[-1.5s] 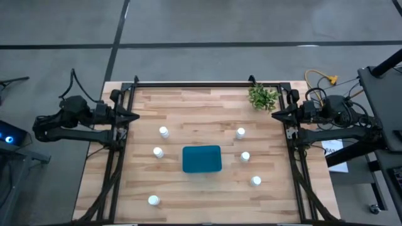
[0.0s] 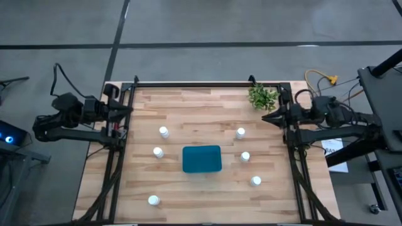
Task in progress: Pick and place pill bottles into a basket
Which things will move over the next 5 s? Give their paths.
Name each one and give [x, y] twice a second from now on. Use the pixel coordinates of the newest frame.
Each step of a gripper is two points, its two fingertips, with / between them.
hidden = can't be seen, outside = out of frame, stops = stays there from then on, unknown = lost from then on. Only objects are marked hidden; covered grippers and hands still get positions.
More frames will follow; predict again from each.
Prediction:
robot's left gripper: [134, 109]/[134, 109] [153, 119]/[153, 119] [154, 120]/[154, 120] [154, 120]/[154, 120] [153, 119]/[153, 119] [153, 119]/[153, 119] [153, 119]/[153, 119] [154, 122]/[154, 122] [145, 123]/[145, 123] [139, 123]/[139, 123] [138, 122]/[138, 122]
robot's right gripper: [261, 119]/[261, 118] [257, 126]/[257, 125] [260, 130]/[260, 129] [260, 145]/[260, 144] [257, 150]/[257, 149] [253, 159]/[252, 158] [254, 163]/[254, 163] [252, 160]/[251, 159] [254, 156]/[254, 155] [251, 155]/[249, 151] [248, 158]/[245, 150]

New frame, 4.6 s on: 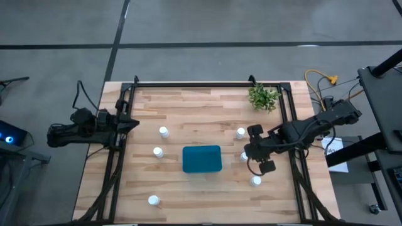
robot's right gripper: [251, 156]/[249, 150] [249, 158]/[245, 150] [247, 161]/[244, 152] [246, 161]/[243, 153] [246, 161]/[243, 153] [245, 161]/[242, 153] [244, 161]/[242, 153] [244, 161]/[241, 155] [242, 160]/[240, 154] [237, 158]/[234, 152] [228, 156]/[224, 150]

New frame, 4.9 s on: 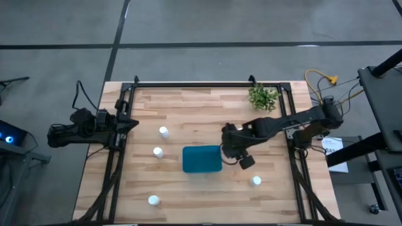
robot's right gripper: [230, 155]/[227, 149] [220, 158]/[216, 153] [215, 154]/[212, 148] [216, 154]/[212, 148] [216, 154]/[213, 148] [217, 154]/[213, 148] [217, 154]/[213, 148] [221, 150]/[217, 143] [226, 143]/[222, 136] [233, 137]/[230, 130] [237, 134]/[234, 128]

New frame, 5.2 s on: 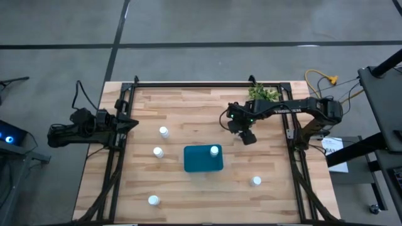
robot's right gripper: [238, 135]/[235, 129] [239, 136]/[236, 129] [240, 136]/[238, 130] [239, 134]/[238, 129] [233, 138]/[231, 132] [229, 153]/[225, 148] [224, 158]/[221, 152] [219, 160]/[215, 155] [220, 164]/[216, 159] stops

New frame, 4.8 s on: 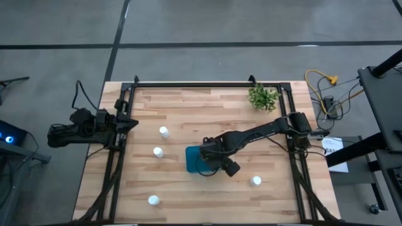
robot's right gripper: [220, 165]/[214, 159] [220, 164]/[215, 159] [228, 164]/[224, 157] [240, 175]/[236, 168] [248, 181]/[245, 174] [256, 182]/[253, 175] [258, 184]/[255, 178] [257, 185]/[254, 179] [256, 186]/[254, 179] [258, 187]/[255, 180] [261, 187]/[256, 176]

